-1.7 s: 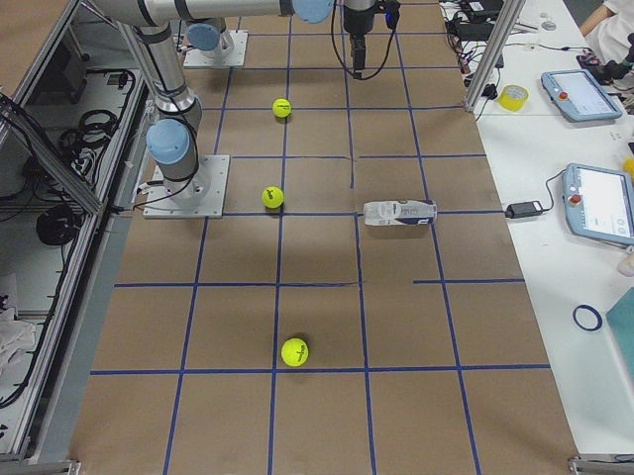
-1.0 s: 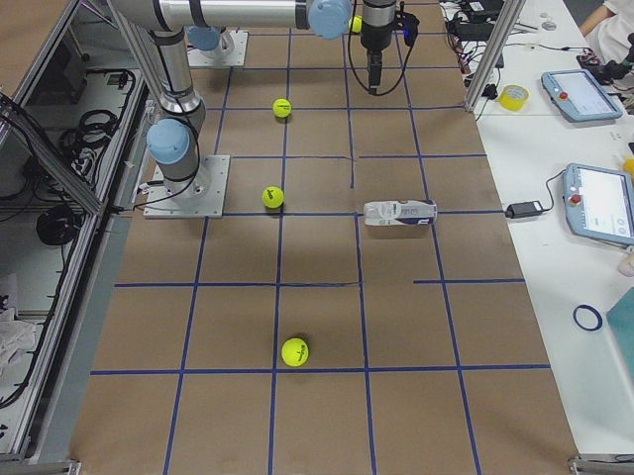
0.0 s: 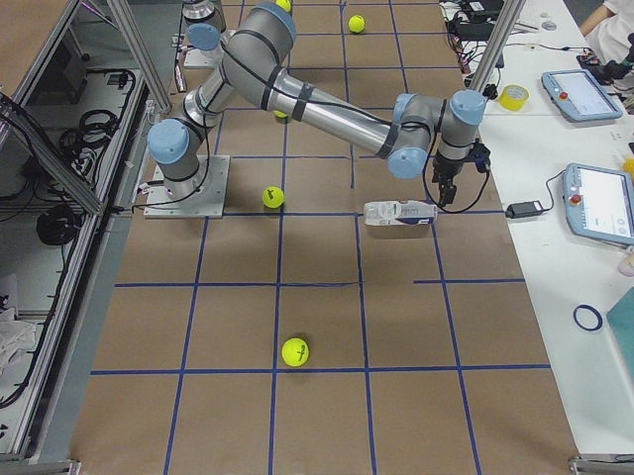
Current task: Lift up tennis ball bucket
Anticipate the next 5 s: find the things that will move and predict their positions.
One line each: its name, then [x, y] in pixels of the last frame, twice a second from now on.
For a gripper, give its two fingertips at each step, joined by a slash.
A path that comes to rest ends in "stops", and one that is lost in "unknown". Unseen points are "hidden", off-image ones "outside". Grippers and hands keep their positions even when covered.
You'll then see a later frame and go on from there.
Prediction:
clear tennis ball can: [399, 213] [399, 213] [399, 213] [399, 213] [400, 207] [402, 198] [393, 151] [379, 103] [367, 87] [361, 88] [357, 88]
left gripper: [444, 208]/[442, 198] [438, 217]/[436, 206] [435, 222]/[434, 211] [434, 225]/[433, 214] [435, 219]/[434, 209] [436, 209]/[435, 200] [425, 151]/[422, 143] [404, 89]/[398, 84] [378, 66]/[370, 65] [364, 67]/[356, 66] [361, 66]/[350, 66]

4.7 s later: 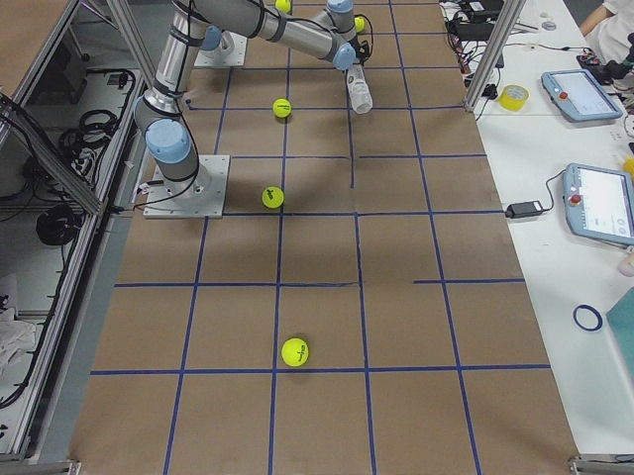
clear tennis ball can: [358, 88] [357, 88] [357, 89] [357, 89] [357, 89] [357, 89] [357, 89] [358, 83] [361, 74] [363, 64] [377, 36]
left gripper: [358, 67]/[349, 67] [363, 64]/[352, 64] [369, 61]/[355, 61] [374, 58]/[358, 59] [373, 59]/[359, 60] [371, 60]/[359, 62] [354, 61]/[348, 64] [341, 62]/[339, 66] [336, 62]/[334, 67] [330, 62]/[330, 68] [329, 62]/[329, 68]
right gripper: outside outside outside outside outside [353, 42]/[367, 42] [349, 58]/[363, 58] [353, 61]/[364, 62] [361, 51]/[371, 53] [369, 40]/[377, 43] [382, 15]/[388, 19]

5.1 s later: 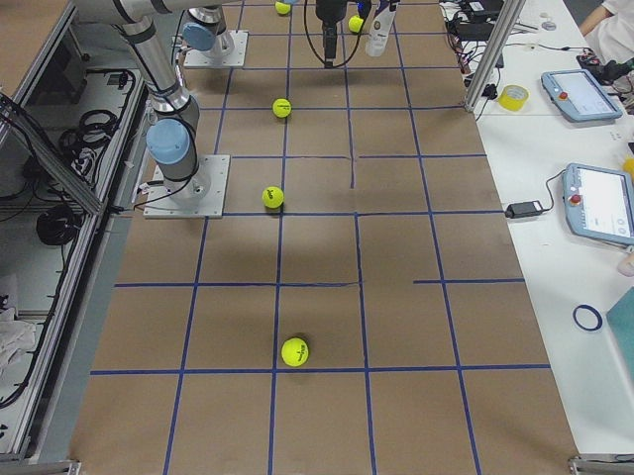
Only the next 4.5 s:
clear tennis ball can: [381, 27] [382, 39] [383, 51] [383, 62] [381, 70] stops
right gripper: [386, 6]/[391, 11] [387, 18]/[391, 24] [387, 30]/[390, 37] [387, 41]/[389, 49] [386, 46]/[388, 54] [385, 44]/[386, 53] [383, 31]/[384, 39] outside outside outside

